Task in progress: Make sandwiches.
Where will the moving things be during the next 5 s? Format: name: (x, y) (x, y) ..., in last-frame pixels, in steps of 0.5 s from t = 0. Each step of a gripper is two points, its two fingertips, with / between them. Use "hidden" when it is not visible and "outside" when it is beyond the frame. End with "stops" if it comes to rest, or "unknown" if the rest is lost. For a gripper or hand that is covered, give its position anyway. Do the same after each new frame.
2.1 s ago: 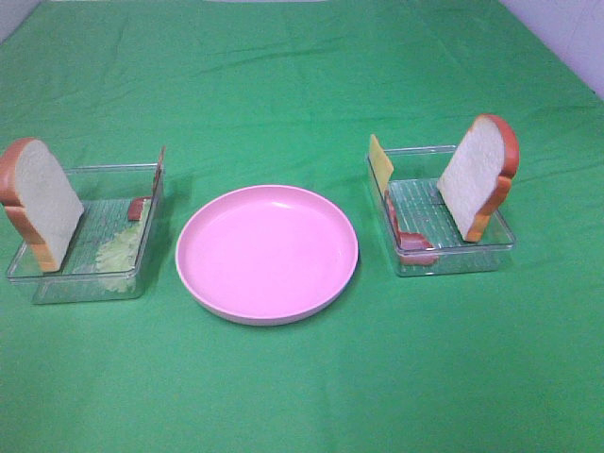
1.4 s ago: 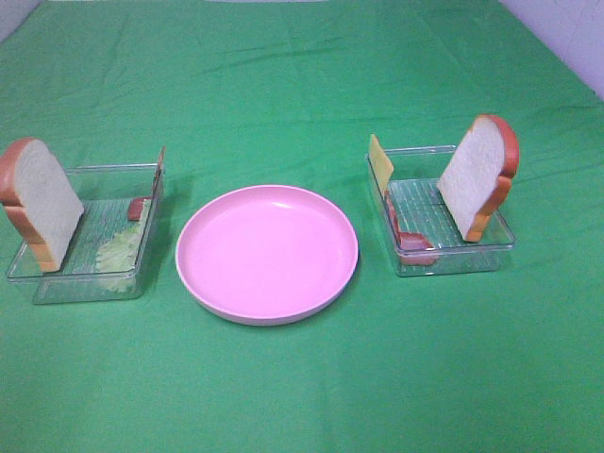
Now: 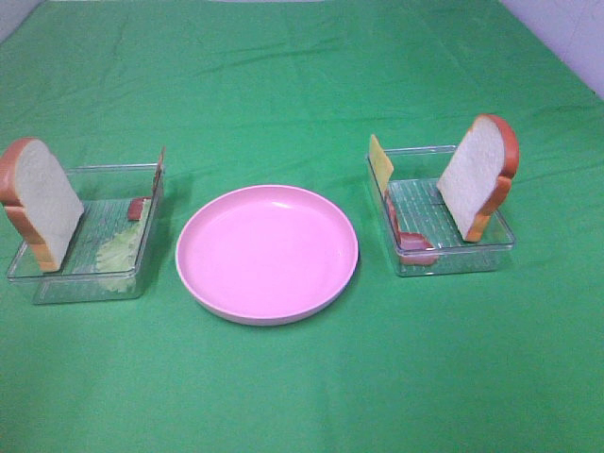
white bread slice: (40, 204) (40, 204) (40, 204) (40, 204) (39, 202) (37, 188) (35, 174) (35, 141) (90, 117) (189, 161) (240, 199)
left gripper: outside outside outside (0, 175)/(44, 173) (2, 170)/(52, 165) (1, 156)/(43, 153) (0, 143)/(33, 140) (0, 106)/(21, 102) (48, 78)/(71, 72) (147, 128)/(188, 123) (205, 169)/(238, 165)

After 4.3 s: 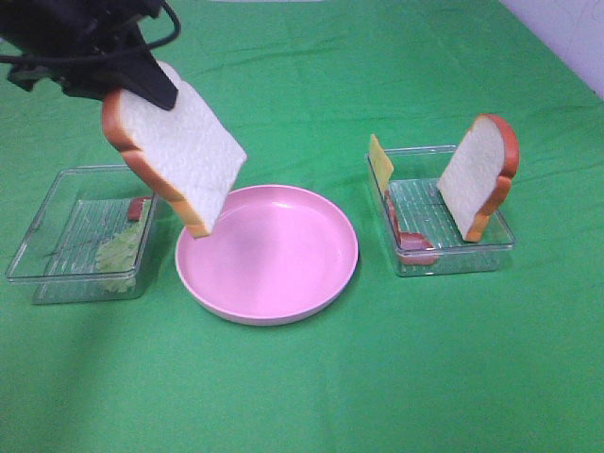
white bread slice: (173, 148) (223, 186) (273, 224) (284, 245) (268, 259) (261, 265) stops
left gripper: (127, 114)/(171, 109) (186, 155)/(221, 151) (244, 197)/(271, 192) (258, 221)/(295, 215) (209, 207)/(265, 206) (152, 179)/(218, 185) (109, 194)/(178, 204) (99, 226)/(165, 237) (118, 230)/(167, 238) (134, 233)/(157, 237) (142, 233)/(149, 235)

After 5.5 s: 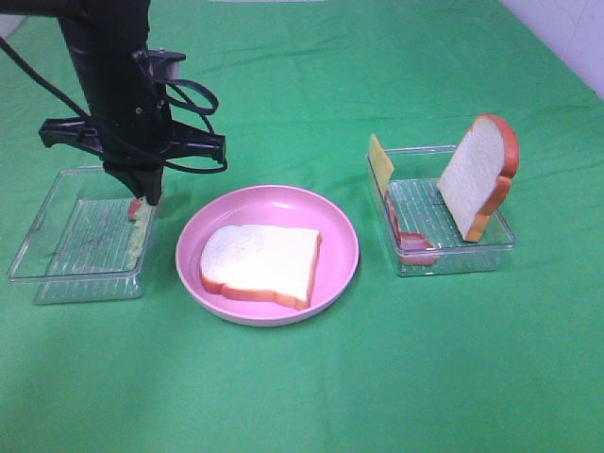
pale green lettuce leaf: (139, 228) (255, 197) (297, 242) (281, 245) (275, 252) stops
left gripper: (146, 203)/(155, 206) (251, 180)/(260, 182) (286, 223)/(294, 225) (250, 222)/(265, 225) (205, 203)/(263, 211) (143, 159)/(211, 164) (99, 131)/(170, 132) (115, 158)/(179, 159) (129, 177)/(188, 177) (150, 171)/(178, 171) (160, 168)/(170, 169)

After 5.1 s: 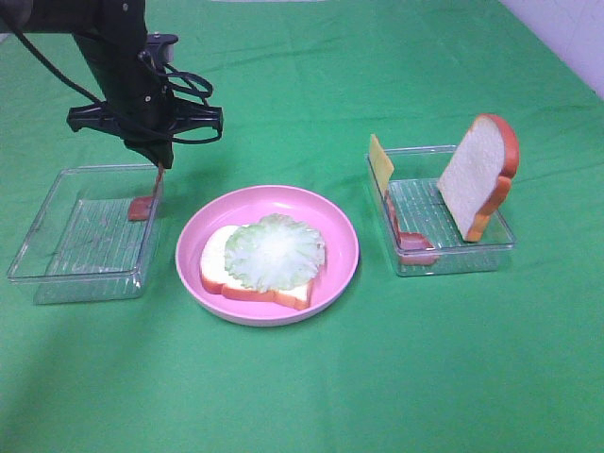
bacon strip: (151, 192) (214, 197) (278, 203) (291, 213) (270, 226) (249, 244) (244, 248) stops
left gripper: (161, 168)/(169, 169) (217, 169)/(224, 170) (272, 170)/(280, 171) (277, 179)/(284, 181) (248, 194)/(255, 196) (224, 202)/(247, 205) (181, 174)/(244, 188) (130, 110)/(209, 129) (68, 152)/(124, 166) (4, 222)/(27, 229) outside

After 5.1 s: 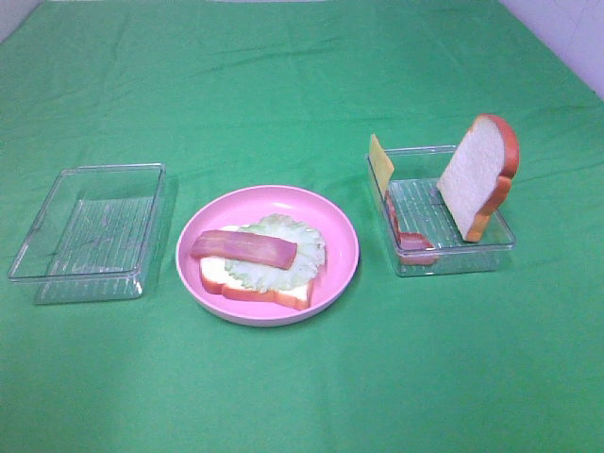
bacon strip: (407, 238) (407, 238) (407, 238) (407, 238) (407, 238) (408, 238) (411, 237) (416, 208) (348, 197) (243, 199) (212, 224)
right gripper: outside outside (559, 119)/(602, 123) (442, 144)/(505, 145) (366, 188)/(419, 186) (377, 216)/(416, 213) (391, 217)/(405, 215) (407, 186)/(414, 186) (342, 173)/(349, 174) (236, 174)/(242, 176) (218, 199)/(225, 201)

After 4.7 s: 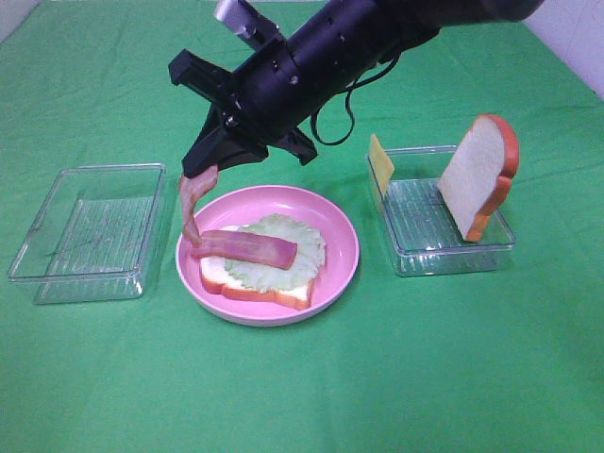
bacon strip: (193, 200) (228, 244) (246, 252) (249, 253) stops
yellow cheese slice: (380, 170) (380, 170) (380, 170) (380, 170) (380, 170) (380, 170) (380, 170) (380, 170) (380, 170) (380, 170) (361, 140)
right gripper: (186, 175)/(192, 177) (246, 219)/(253, 221) (283, 213)/(297, 212) (319, 173)/(352, 170) (356, 133)/(408, 127) (350, 139)/(397, 133) (345, 147)/(389, 141) (356, 160)/(400, 154) (365, 168)/(391, 161) (371, 171)/(383, 165) (356, 136)/(364, 132)

